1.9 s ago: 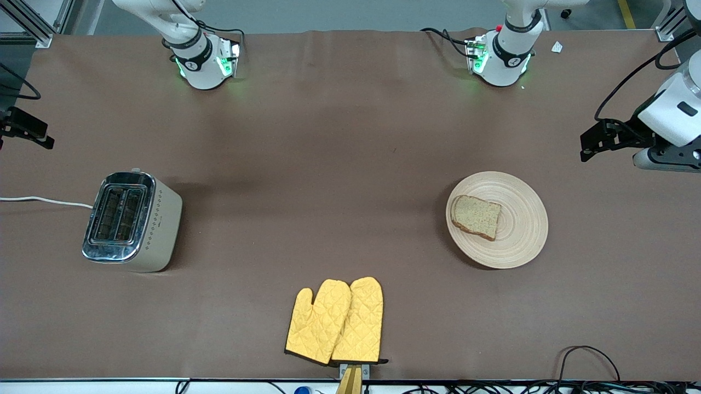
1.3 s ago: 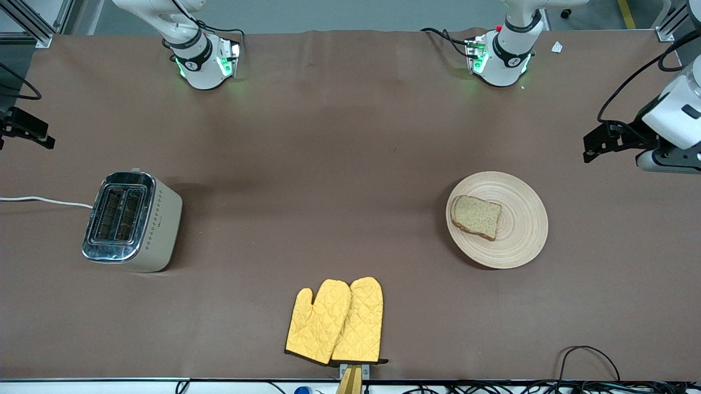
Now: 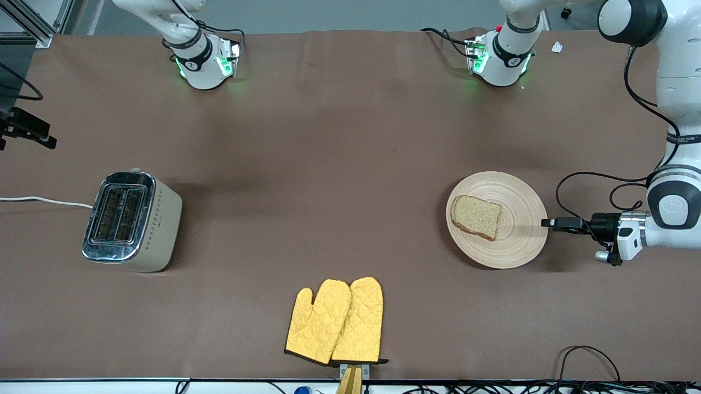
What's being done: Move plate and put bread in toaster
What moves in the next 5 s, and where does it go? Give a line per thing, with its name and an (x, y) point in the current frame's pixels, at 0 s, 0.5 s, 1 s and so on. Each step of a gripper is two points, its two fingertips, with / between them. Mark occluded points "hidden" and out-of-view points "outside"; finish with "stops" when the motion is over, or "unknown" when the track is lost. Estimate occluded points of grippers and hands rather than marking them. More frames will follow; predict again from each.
round wooden plate: (497, 220) (497, 220) (495, 220) (461, 217) (426, 214) (351, 222) (289, 227) (274, 220) stops
slice of bread: (476, 217) (476, 217) (474, 216) (441, 210) (407, 204) (332, 216) (270, 224) (257, 218) stops
robot's left gripper: (542, 223)/(552, 227) (531, 222)/(541, 228) (527, 222)/(531, 227) (523, 225)/(524, 227) (460, 227)/(461, 228) (379, 236)/(380, 236) (319, 228)/(320, 228) (308, 222)/(311, 223) (319, 239)/(336, 243) (383, 249)/(402, 259) (473, 233)/(499, 249)
robot's right gripper: (6, 146)/(53, 145) (6, 146)/(53, 145) (5, 146)/(53, 144) (5, 146)/(52, 144) (4, 146)/(52, 144) (2, 147)/(51, 144) (6, 166)/(52, 164) (47, 181)/(89, 182) (108, 206)/(147, 209) (168, 222)/(200, 225) (199, 212)/(229, 217)

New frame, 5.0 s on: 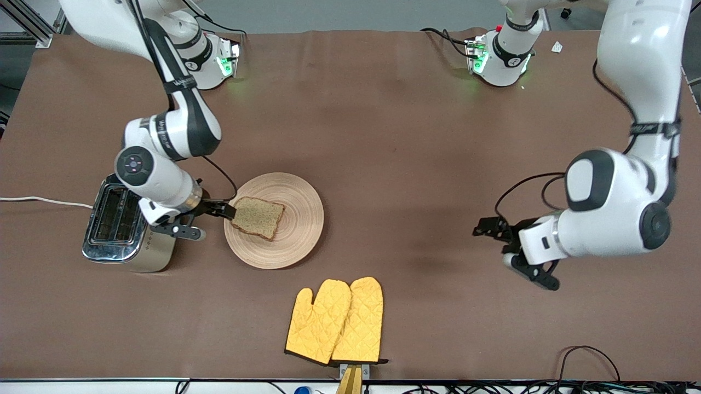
slice of bread: (257, 218) (257, 218) (257, 218) (257, 218) (257, 218) (259, 218) (261, 219) (261, 219) (246, 218) (211, 208) (185, 202)
robot's left gripper: (475, 232)/(501, 248) (530, 178)/(571, 192) (564, 164)/(609, 171) (585, 167)/(631, 172) (580, 162)/(628, 164) (587, 161)/(635, 161) (585, 167)/(633, 168) (589, 171)/(637, 172) stops
robot's right gripper: (200, 212)/(230, 217) (215, 210)/(243, 216) (219, 209)/(243, 214) (223, 210)/(243, 214) (228, 211)/(242, 214) (234, 212)/(238, 213) (236, 212)/(237, 212) (236, 211)/(236, 211) (226, 209)/(227, 209) (189, 194)/(190, 195) (148, 178)/(149, 178)

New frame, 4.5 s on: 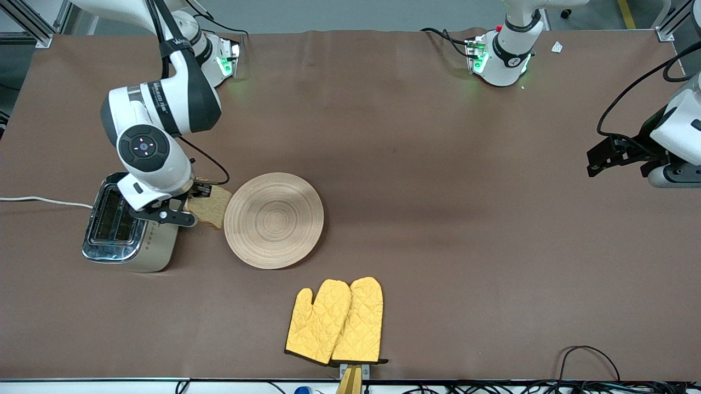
slice of bread: (208, 207) (183, 202) (159, 197) (134, 192) (129, 198) (121, 209) (120, 214) (119, 216) hidden hidden hidden
robot's left gripper: (592, 172)/(640, 173) (593, 173)/(642, 173) (595, 173)/(644, 173) (594, 174)/(643, 174) (592, 182)/(639, 182) (605, 181)/(652, 180) (609, 181)/(657, 179) (603, 180)/(651, 180) (603, 180)/(651, 180) (602, 178)/(650, 178) (599, 171)/(648, 171)
robot's right gripper: (186, 193)/(187, 194) (146, 177)/(147, 177) (121, 176)/(122, 176) (102, 180)/(103, 180) (97, 186)/(98, 186) (87, 195)/(89, 195) (88, 198)/(89, 198) (87, 203)/(88, 203) (85, 206)/(86, 206) (98, 210)/(101, 210) (94, 210)/(129, 213)

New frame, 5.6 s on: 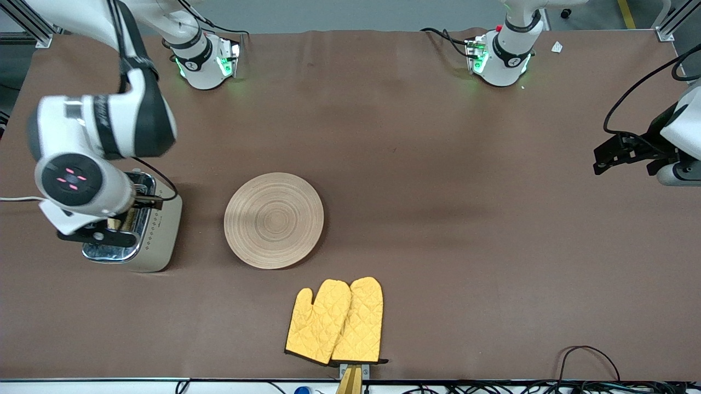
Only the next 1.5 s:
robot's right gripper: (104, 197)/(148, 203) (51, 167)/(95, 178) (26, 153)/(66, 161) (40, 148)/(80, 153)

